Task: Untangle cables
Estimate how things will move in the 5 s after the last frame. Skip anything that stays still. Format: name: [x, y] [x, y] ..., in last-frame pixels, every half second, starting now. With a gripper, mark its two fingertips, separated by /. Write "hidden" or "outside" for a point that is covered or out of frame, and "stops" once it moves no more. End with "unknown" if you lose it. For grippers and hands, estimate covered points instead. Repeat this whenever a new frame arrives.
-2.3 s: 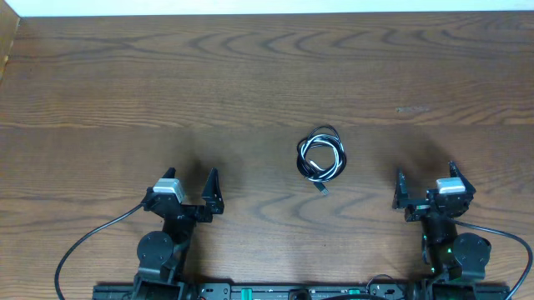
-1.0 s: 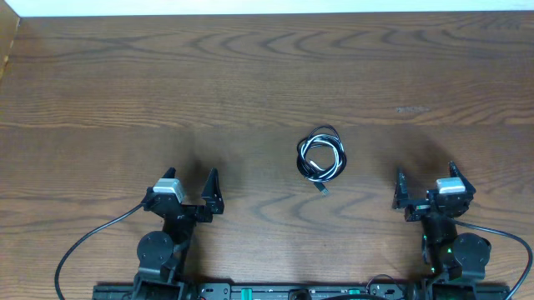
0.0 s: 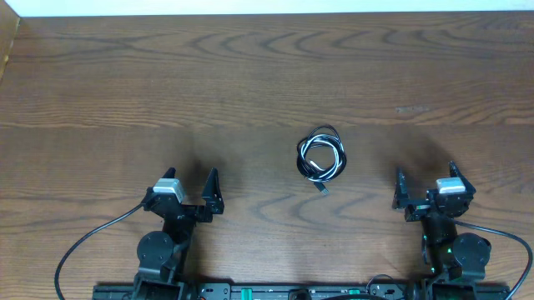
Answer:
robot's right gripper: [398, 170]/[446, 164] [398, 170]/[446, 164] [398, 170]/[446, 164] [398, 170]/[446, 164] [398, 170]/[446, 164] [398, 170]/[446, 164] [398, 170]/[446, 164] [398, 170]/[446, 164] [398, 170]/[446, 164] [396, 171]/[444, 164] [372, 182]/[409, 167]

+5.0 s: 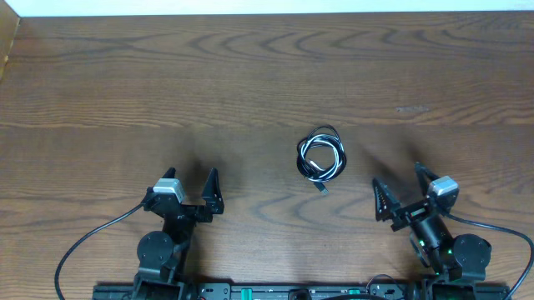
robot's right gripper: [374, 181]/[411, 167] [378, 181]/[415, 162] [375, 160]/[405, 156] [374, 154]/[396, 154] [378, 152]/[399, 155] [379, 156]/[409, 164] [376, 161]/[407, 173] [380, 163]/[410, 175] [389, 183]/[392, 184] [383, 188]/[392, 192] [372, 167]/[406, 179]

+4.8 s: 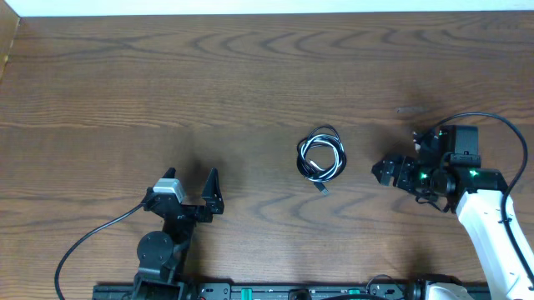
robot's left gripper: [178, 169]/[217, 172] [178, 169]/[217, 172] [178, 169]/[217, 172] [178, 169]/[217, 172] [178, 169]/[217, 172] [178, 169]/[217, 172] [178, 169]/[217, 172] [178, 169]/[217, 172] [172, 168]/[214, 171] [128, 163]/[183, 166] [137, 163]/[192, 163]

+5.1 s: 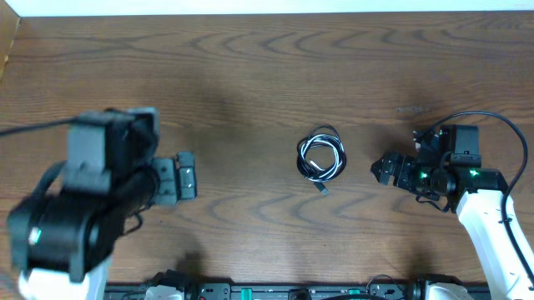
robot's left gripper: [143, 164]/[196, 164] [196, 164]/[198, 164] [200, 167]/[202, 167] [188, 180]/[191, 179] [162, 163]/[181, 156] [151, 132]/[187, 117] [156, 138]/[188, 126] [162, 155]/[194, 144] [163, 156]/[194, 144] [177, 130]/[181, 128] [235, 152]/[237, 152]

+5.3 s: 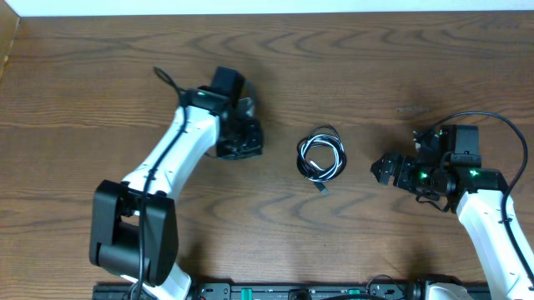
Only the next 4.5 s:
coiled black cable: [321, 157] [321, 157] [321, 157] [321, 157] [318, 163] [313, 173] [308, 180] [306, 183] [302, 179] [304, 175]
coiled white cable: [322, 157] [322, 157] [322, 157] [322, 157] [319, 163] [315, 173] [310, 181] [308, 184] [304, 181] [306, 177]
robot's left gripper: [262, 152]/[267, 151] [289, 160]/[297, 159] [297, 157]/[306, 156] [299, 153]/[308, 152] [302, 158]/[304, 157] [295, 171]/[297, 171] [279, 192]/[290, 190] [284, 189]/[298, 186] [284, 188]/[286, 187] [300, 171]/[301, 171]

